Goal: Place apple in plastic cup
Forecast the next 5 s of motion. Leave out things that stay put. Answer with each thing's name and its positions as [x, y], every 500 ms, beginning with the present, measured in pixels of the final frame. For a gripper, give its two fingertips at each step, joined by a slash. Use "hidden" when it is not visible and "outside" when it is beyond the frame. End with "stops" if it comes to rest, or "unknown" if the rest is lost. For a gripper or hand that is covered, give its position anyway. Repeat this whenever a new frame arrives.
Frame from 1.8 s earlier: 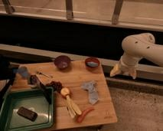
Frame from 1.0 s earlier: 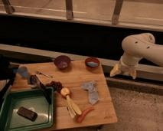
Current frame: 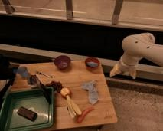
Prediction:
robot's right gripper: [111, 74]/[132, 76] [111, 74]/[131, 76] [101, 73]/[119, 73] [82, 74]/[100, 71] [77, 76]/[95, 72] [74, 78]/[92, 74] [61, 87]/[77, 80] [60, 88]/[76, 80] [58, 89]/[73, 81] [57, 90]/[72, 82] [58, 93]/[72, 84]

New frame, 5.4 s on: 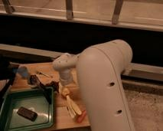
yellow apple: [65, 92] [65, 92] [65, 92] [66, 91] [68, 86] [64, 78] [54, 70] [51, 67] [49, 67] [41, 65] [34, 63]
robot's right gripper: [61, 92]/[75, 84] [61, 94]/[75, 87] [59, 95]/[72, 88] [64, 93]/[69, 91] [67, 87]/[68, 86] [64, 78]/[65, 77] [52, 69]/[53, 68] [48, 65]/[48, 65] [48, 66]/[49, 66] [40, 65]/[41, 64] [31, 62]/[32, 62]

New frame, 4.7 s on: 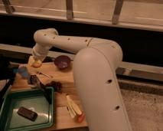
yellow apple: [37, 64] [32, 63] [31, 62] [28, 63] [25, 64] [22, 64] [22, 64] [22, 65] [21, 65] [20, 66] [19, 66]
robot's right gripper: [35, 63]/[36, 63] [30, 62]/[31, 61] [29, 61]/[30, 60] [27, 62]/[28, 62] [23, 63]/[24, 63] [19, 63]/[20, 63] [18, 63]/[19, 62] [19, 64]/[20, 63] [19, 65]/[20, 64] [18, 65]/[19, 64] [14, 66]/[19, 63]

